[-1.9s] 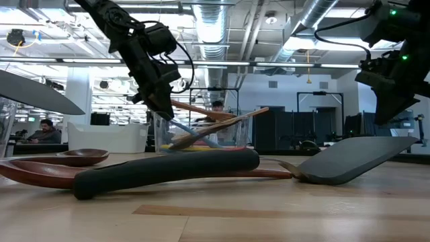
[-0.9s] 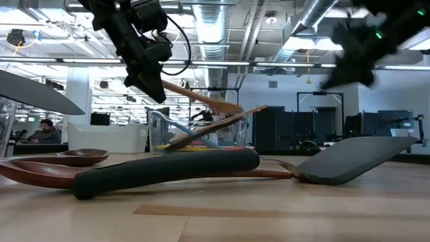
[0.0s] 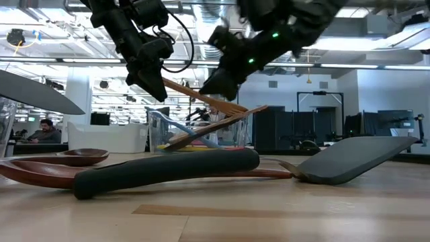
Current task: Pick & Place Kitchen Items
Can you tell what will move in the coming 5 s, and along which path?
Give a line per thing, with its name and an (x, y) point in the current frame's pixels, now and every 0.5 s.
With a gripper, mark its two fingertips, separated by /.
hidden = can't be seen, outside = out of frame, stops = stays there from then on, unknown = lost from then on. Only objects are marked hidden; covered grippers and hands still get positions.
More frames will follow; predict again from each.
slotted wooden spatula: (204, 98) (203, 99) (203, 97) (199, 59) (200, 66) (203, 64) (202, 62) (199, 61) (195, 59) (187, 75) (189, 85)
robot's left gripper: (164, 99)/(165, 98) (164, 99)/(166, 97) (166, 92)/(167, 91) (160, 59)/(161, 57) (161, 64)/(163, 62) (162, 61)/(164, 59) (162, 62)/(163, 59) (165, 58)/(167, 55) (150, 29)/(152, 24) (141, 22)/(143, 17) (141, 41)/(142, 37)
robot's right gripper: (200, 92)/(204, 85) (198, 95)/(199, 94) (196, 93)/(196, 93) (198, 84)/(198, 84) (193, 55)/(199, 49) (194, 65)/(199, 60) (195, 67)/(196, 66) (196, 67)/(197, 66) (189, 58)/(190, 58) (182, 73)/(182, 74) (182, 85)/(183, 85)

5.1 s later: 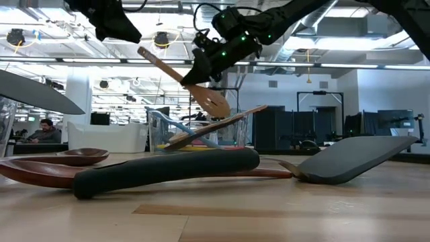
slotted wooden spatula: (190, 86) (195, 104) (197, 121) (198, 128) stops
robot's left gripper: (140, 42)/(142, 38) (141, 42)/(142, 38) (141, 42)/(142, 38) (140, 42)/(142, 38) (139, 51)/(140, 48) (134, 71)/(135, 67) (146, 54)/(146, 49) (159, 11)/(157, 2) outside outside (199, 8)/(198, 1)
robot's right gripper: (182, 83)/(182, 84) (188, 102)/(188, 102) (187, 113)/(188, 113) (189, 92)/(193, 94) (217, 75)/(217, 75) (217, 51)/(217, 51) (262, 29)/(262, 29) (303, 18)/(303, 18) (315, 7)/(315, 7) (311, 29)/(311, 29) (296, 42)/(296, 42)

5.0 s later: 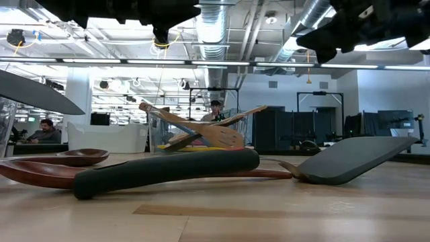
robot's left gripper: (199, 8)/(198, 1) (200, 9)/(198, 2) outside outside outside outside outside (294, 82)/(294, 82) (314, 81)/(314, 80) (278, 122)/(278, 122) (269, 133)/(276, 129)
robot's right gripper: (296, 42)/(296, 42) (299, 65)/(299, 65) (300, 69)/(300, 69) (330, 16)/(330, 16) outside outside outside (346, 8)/(346, 8) stops

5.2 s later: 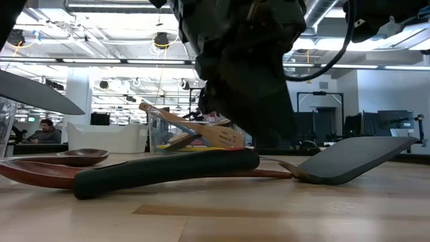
black-handled grey turner: (247, 164) (247, 164) (247, 164) (246, 163) (255, 161) (263, 137) (265, 93) hidden hidden (44, 46) (34, 50)
robot's left gripper: (273, 140)/(285, 130) (270, 157)/(290, 147) (261, 187)/(282, 182) (268, 184)/(278, 182) (273, 179)/(280, 177) (288, 156)/(295, 152) (303, 70)/(309, 63) outside outside (91, 12)/(94, 10) (13, 65)/(18, 65)
robot's right gripper: (346, 7)/(346, 7) (346, 7)/(346, 7) (346, 7)/(346, 7) (346, 7)/(346, 7) (346, 7)/(346, 7) (346, 7)/(346, 7) (346, 7)/(346, 7) (347, 10)/(347, 10) (348, 11)/(348, 11) (349, 16)/(349, 16) (350, 21)/(350, 21)

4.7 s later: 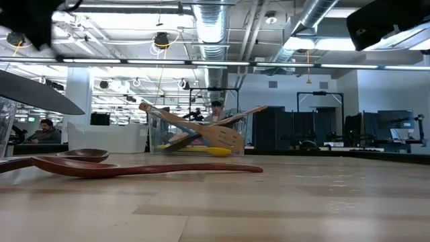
black-handled grey turner: (44, 46) (27, 53) (20, 56) (52, 44) (64, 45) (68, 42) (75, 37) (77, 38) (91, 38) (93, 30) (87, 18)
robot's left gripper: (49, 47)/(54, 46) (3, 66)/(8, 66) (17, 60)/(21, 59) (67, 54)/(70, 53) (84, 52)/(86, 51) (86, 51)/(89, 50) (98, 42)/(100, 40) (108, 44)/(110, 42) (100, 37)/(103, 32) (91, 19)/(93, 12) (97, 9)/(98, 1)
robot's right gripper: (350, 20)/(350, 20) (351, 25)/(351, 25) outside (212, 9)/(212, 9) (132, 18)/(133, 20) (121, 15)/(130, 35) (124, 20)/(133, 40) (130, 27)/(131, 29) (134, 13)/(134, 14) outside outside

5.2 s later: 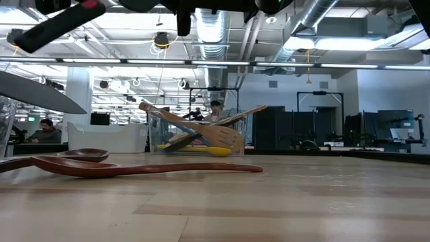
black-handled grey turner: (84, 13) (81, 9) (81, 9) (86, 15) (97, 19) (155, 42) (154, 32) (120, 7) hidden hidden hidden
robot's left gripper: (97, 3)/outside outside outside outside outside outside outside outside outside outside outside
robot's right gripper: outside outside outside outside outside outside outside outside/(223, 8) (229, 12)/(227, 25) (238, 37)/(236, 49) (241, 48)/(239, 59)

